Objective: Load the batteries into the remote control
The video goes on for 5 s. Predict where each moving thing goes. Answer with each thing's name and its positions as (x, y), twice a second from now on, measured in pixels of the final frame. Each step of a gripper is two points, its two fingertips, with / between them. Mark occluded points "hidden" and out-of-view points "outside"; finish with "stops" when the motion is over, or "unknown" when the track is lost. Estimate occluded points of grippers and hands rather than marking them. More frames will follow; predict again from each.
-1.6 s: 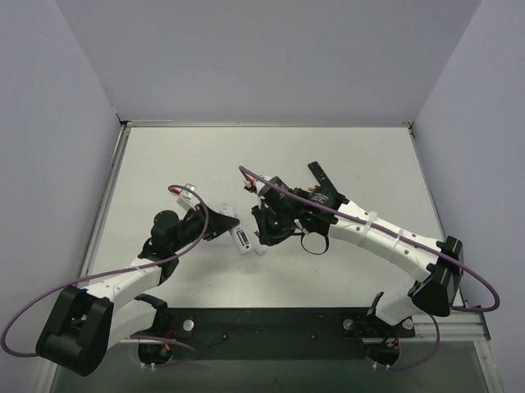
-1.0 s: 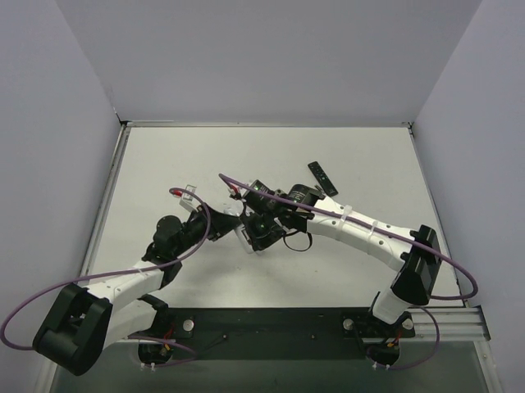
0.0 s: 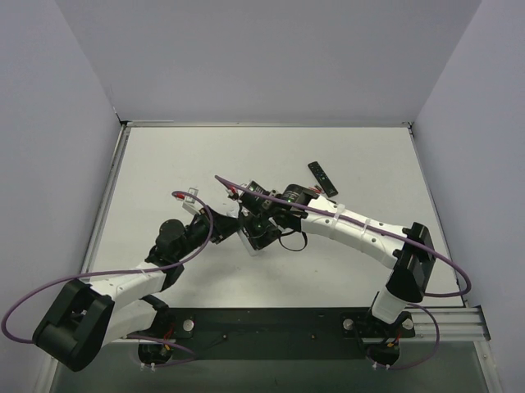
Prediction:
white remote control: (243, 232) (244, 233) (245, 235) (247, 236) (249, 239) stops
robot's left gripper: (244, 222)/(246, 220) (246, 223)/(248, 222) (245, 225)/(247, 223) (245, 229)/(246, 226) (248, 231)/(250, 228) (251, 230)/(253, 228) stops
robot's right gripper: (255, 247)/(256, 247) (254, 247)/(255, 246) (251, 248)/(255, 245) (249, 241)/(255, 236) (258, 258)/(259, 250) (258, 264)/(258, 259) (258, 260)/(258, 256) (258, 259)/(257, 256) (262, 252)/(262, 246) (262, 256)/(261, 250) (259, 257)/(259, 252)

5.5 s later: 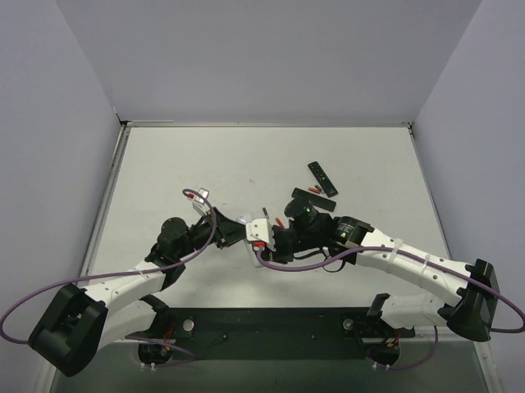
white remote control: (251, 241) (250, 241) (249, 242) (246, 242) (229, 238) (214, 243) (213, 247) (216, 247) (220, 239) (224, 232) (229, 233)
robot's left gripper: (253, 230)/(254, 228) (253, 231)/(254, 229) (252, 231)/(253, 228) (247, 231)/(250, 229) (226, 228)/(231, 227) (208, 235)/(213, 232) (208, 239)/(212, 236) (209, 238)/(213, 235) (214, 231)/(217, 228) (219, 224)/(221, 220) (226, 224)/(227, 221)
robot's right gripper: (257, 257)/(257, 252) (255, 256)/(255, 253) (253, 255)/(253, 255) (247, 249)/(247, 249) (253, 239)/(257, 230) (264, 256)/(270, 250) (257, 255)/(264, 249) (259, 254)/(262, 251) (262, 246)/(265, 243) (250, 238)/(254, 234) (247, 244)/(251, 240)

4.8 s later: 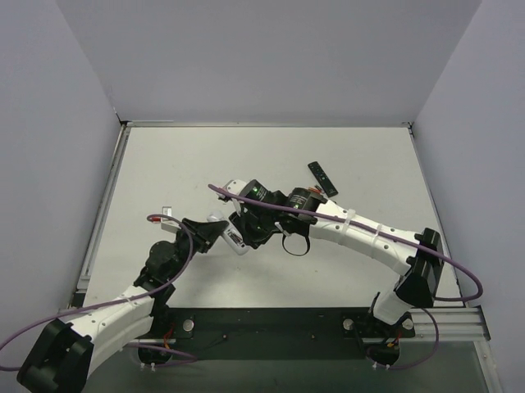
white remote control: (229, 233) (229, 234) (230, 234) (230, 234) (230, 233) (229, 232) (227, 231) (227, 229) (228, 226) (228, 224) (229, 221)
robot's right gripper: (246, 241)/(250, 237) (246, 243)/(250, 239) (243, 245)/(247, 241) (243, 244)/(246, 240) (242, 245)/(246, 241) (241, 245)/(245, 241) (235, 247)/(245, 236) (241, 238)/(256, 229) (233, 235)/(242, 232) (234, 235)/(237, 234) (235, 230)/(238, 230)

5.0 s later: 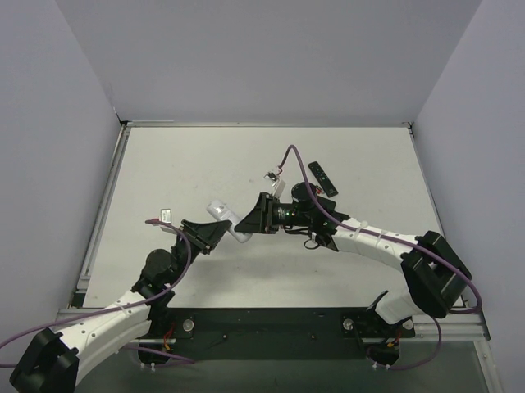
white remote control: (229, 221) (222, 209) (216, 197) (205, 209) (194, 222) (188, 229) stops
black remote control: (313, 199) (313, 199) (313, 199) (313, 199) (313, 199) (313, 199) (313, 199) (313, 200) (309, 204) (304, 205) (277, 205)
robot's left gripper: (227, 224)/(229, 220) (229, 218)/(231, 216) (213, 199)/(219, 197) (184, 222)/(191, 224) (181, 224)/(187, 228) (188, 224)/(209, 234) (167, 218)/(195, 221) (165, 213)/(193, 214) (167, 211)/(195, 213) (185, 213)/(210, 215) (215, 203)/(232, 206)
robot's right gripper: (235, 230)/(238, 230) (236, 226)/(239, 226) (259, 224)/(276, 221) (296, 231)/(319, 225) (305, 233)/(330, 228) (310, 223)/(335, 219) (311, 204)/(335, 199) (309, 209)/(329, 202) (309, 218)/(321, 212) (310, 219)/(316, 215) (279, 209)/(284, 206)

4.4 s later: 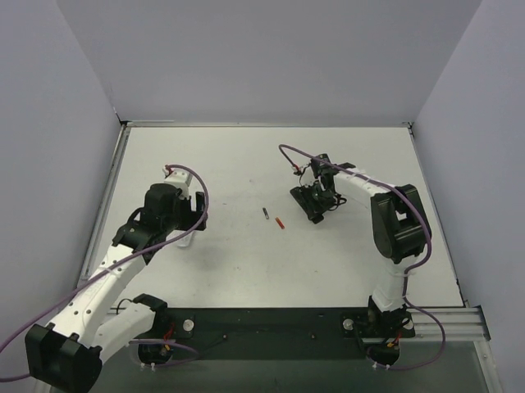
black remote control: (307, 205) (280, 205) (254, 205) (244, 216) (221, 241) (198, 254) (195, 254) (200, 253) (209, 252) (218, 252) (230, 252)
robot's left gripper: (180, 213)/(206, 215) (210, 205)/(229, 208) (232, 192)/(243, 197) (245, 196)/(247, 197) (238, 194)/(238, 194) (205, 228)/(221, 224) (184, 251)/(203, 247) (190, 255)/(210, 254) (215, 256)/(232, 260) (215, 261)/(238, 261) (219, 260)/(233, 261)
robot's right gripper: (310, 218)/(316, 215) (286, 205)/(292, 202) (256, 224)/(258, 221) (250, 226)/(251, 223) (249, 229)/(259, 218) (264, 237)/(278, 227) (267, 239)/(281, 229) (272, 241)/(286, 232) (272, 239)/(286, 230) stops

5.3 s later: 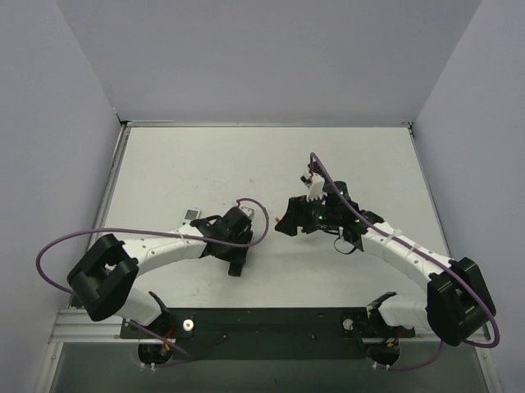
black remote control: (240, 253) (257, 242) (259, 240) (262, 226) (260, 204) (251, 201) (243, 201) (230, 201) (240, 215) (244, 221) (239, 222)
robot's left gripper: (231, 258)/(244, 261) (249, 244)/(259, 251) (250, 244)/(260, 253) (238, 225)/(260, 238) (228, 222)/(246, 218) (243, 204)/(253, 201) (235, 197)/(237, 196) (219, 195)/(221, 193) (241, 213)/(243, 211) (242, 215)/(245, 214) (236, 214)/(239, 213)
robot's right gripper: (276, 228)/(289, 224) (266, 224)/(278, 226) (262, 225)/(267, 227) (268, 214)/(269, 214) (278, 189)/(278, 189) (271, 190)/(271, 190) (265, 198)/(266, 203) (261, 222)/(273, 210) (259, 239)/(265, 216) (255, 234)/(258, 220) (252, 234)/(254, 224)

